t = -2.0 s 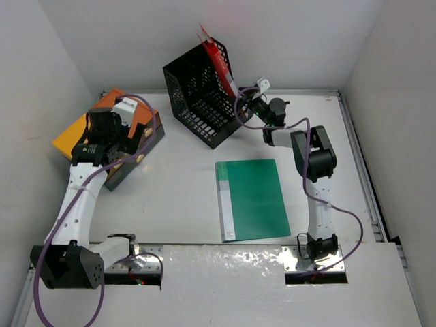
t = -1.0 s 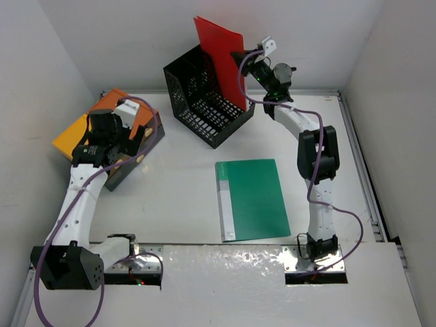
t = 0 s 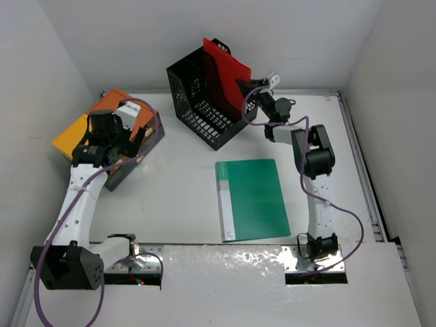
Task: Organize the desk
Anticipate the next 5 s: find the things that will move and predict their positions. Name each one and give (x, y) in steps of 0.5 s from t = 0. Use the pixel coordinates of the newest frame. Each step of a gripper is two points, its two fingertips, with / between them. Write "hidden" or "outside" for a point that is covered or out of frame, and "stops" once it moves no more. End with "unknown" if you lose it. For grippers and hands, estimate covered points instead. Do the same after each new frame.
red folder: (228, 75) (232, 77) (236, 79) stops
green folder: (253, 200) (253, 200) (253, 200) (253, 200) (253, 200) (253, 200) (254, 196) (257, 183) (258, 179) stops
robot's left gripper: (106, 134)/(133, 145) (107, 134)/(134, 145) (115, 133)/(139, 146) (126, 143)/(148, 158) (128, 148)/(150, 163) (128, 148)/(150, 163) (130, 148)/(151, 164) (133, 149)/(153, 165) stops
robot's right gripper: (236, 80)/(238, 79) (232, 88)/(235, 87) (247, 95)/(270, 88) (231, 212)/(240, 192) (236, 233)/(239, 215) (230, 244)/(232, 223) (232, 237)/(236, 222) (247, 213)/(249, 209) (239, 231)/(241, 220) (240, 222)/(242, 215) (239, 220)/(240, 213)

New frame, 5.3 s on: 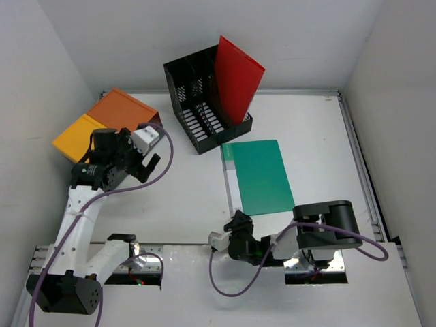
green folder: (258, 178) (260, 176) (266, 172) (275, 168) (280, 166) (291, 141) (285, 121) (274, 101) (201, 63) (164, 57) (167, 60)
robot's left gripper: (135, 150)/(154, 168) (142, 147)/(160, 166) (200, 151)/(204, 177) (236, 146)/(231, 169) (251, 150)/(249, 157) (257, 143)/(257, 146) (251, 138)/(252, 141) (242, 129)/(244, 131) (181, 98)/(185, 99) (166, 102)/(170, 101) (179, 106)/(183, 105)
robot's right gripper: (236, 218)/(237, 212) (234, 214)/(234, 213) (245, 190)/(246, 190) (259, 190)/(260, 190) (265, 189)/(266, 188) (276, 161)/(299, 153) (291, 152)/(320, 145) (272, 142)/(301, 135) (266, 150)/(294, 143) (268, 152)/(296, 145) (273, 151)/(301, 146)

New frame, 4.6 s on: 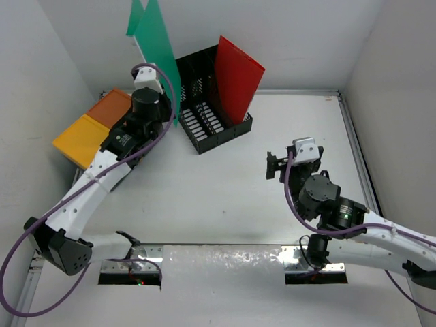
red folder: (237, 79) (235, 79) (234, 80) (229, 81) (226, 82) (224, 82) (223, 83) stops
green folder: (158, 58) (170, 60) (181, 62) (181, 67) (181, 68) (176, 71) (174, 74) (174, 75) (175, 76) (175, 79) (179, 82)
black mesh file rack: (206, 99) (204, 98) (202, 97) (197, 95) (195, 95) stops
robot's left gripper: (166, 100)/(170, 100) (179, 105)/(183, 104) (190, 101)/(193, 100) (191, 107)/(194, 107) (188, 107)/(191, 107) (180, 103)/(183, 103) (181, 106)/(184, 107) (179, 107)/(185, 109) (180, 107)/(184, 108) (181, 111)/(185, 112) (173, 114)/(192, 119)
robot's right gripper: (269, 151)/(298, 145) (273, 152)/(302, 147) (282, 153)/(312, 150) (278, 156)/(307, 151) (273, 158)/(302, 151) (254, 161)/(280, 150) (240, 171)/(262, 156) (236, 172)/(258, 156) (237, 171)/(259, 156) (237, 171)/(259, 156) (234, 173)/(256, 158)

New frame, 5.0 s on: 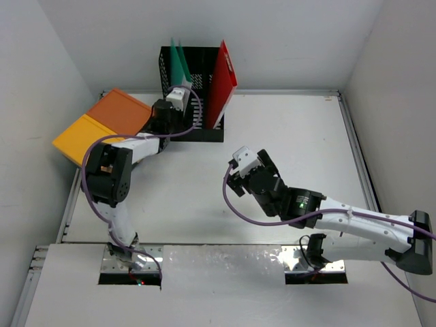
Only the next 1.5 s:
robot's left gripper: (173, 114)/(193, 119) (158, 98)/(183, 105) (127, 162)/(153, 175) (114, 177)/(141, 187)
robot's right gripper: (234, 173)/(256, 158) (240, 173)/(262, 160) (271, 186)/(295, 185) (283, 187)/(306, 191)

